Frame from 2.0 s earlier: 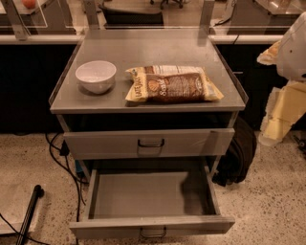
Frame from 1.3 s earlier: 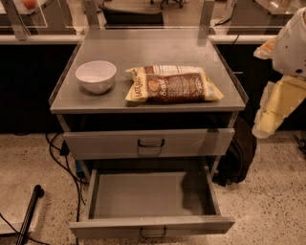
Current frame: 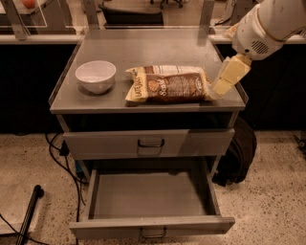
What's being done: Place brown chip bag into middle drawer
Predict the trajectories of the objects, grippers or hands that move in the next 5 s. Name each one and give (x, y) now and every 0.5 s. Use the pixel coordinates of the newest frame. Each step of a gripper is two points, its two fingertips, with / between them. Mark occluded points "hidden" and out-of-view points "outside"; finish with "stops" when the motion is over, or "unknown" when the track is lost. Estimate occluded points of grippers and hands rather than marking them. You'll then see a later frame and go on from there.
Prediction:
brown chip bag: (173, 85) (173, 85) (173, 85) (173, 85) (173, 85) (173, 85) (173, 85) (173, 85) (172, 85) (172, 80) (174, 77)
robot gripper: (214, 96)/(224, 34) (197, 95)/(208, 39) (195, 96)/(205, 43) (189, 95)/(199, 44) (183, 93)/(193, 46) (177, 94)/(187, 50) (172, 98)/(181, 56) (168, 99)/(177, 61) (165, 98)/(174, 67) (167, 87)/(174, 67) (169, 82)/(176, 66)

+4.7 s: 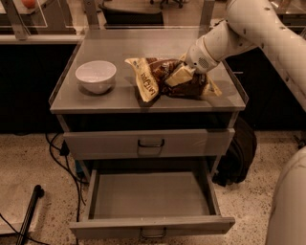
brown chip bag: (173, 78) (174, 76) (176, 74) (180, 75) (184, 88) (187, 105) (192, 124) (192, 146) (191, 160) (189, 170) (185, 183)
robot gripper: (168, 83)/(175, 67) (170, 81)/(176, 65) (172, 79)/(178, 63) (175, 80)/(182, 63) (179, 93)/(186, 75) (182, 110)/(188, 91) (188, 128)/(192, 110) (189, 149)/(192, 131) (188, 162)/(191, 145) (187, 172)/(189, 155) (184, 184)/(185, 168)

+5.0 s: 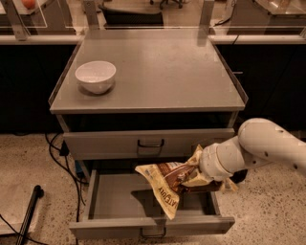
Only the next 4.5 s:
brown chip bag: (185, 183) (178, 187) (172, 190) (170, 190) (168, 190) (166, 189) (164, 189) stops
robot gripper: (184, 184)/(185, 168) (178, 189)/(180, 173) (172, 193)/(174, 179) (169, 193)/(172, 179) (167, 193)/(170, 180) (165, 193)/(168, 180) (163, 192)/(166, 180) stops

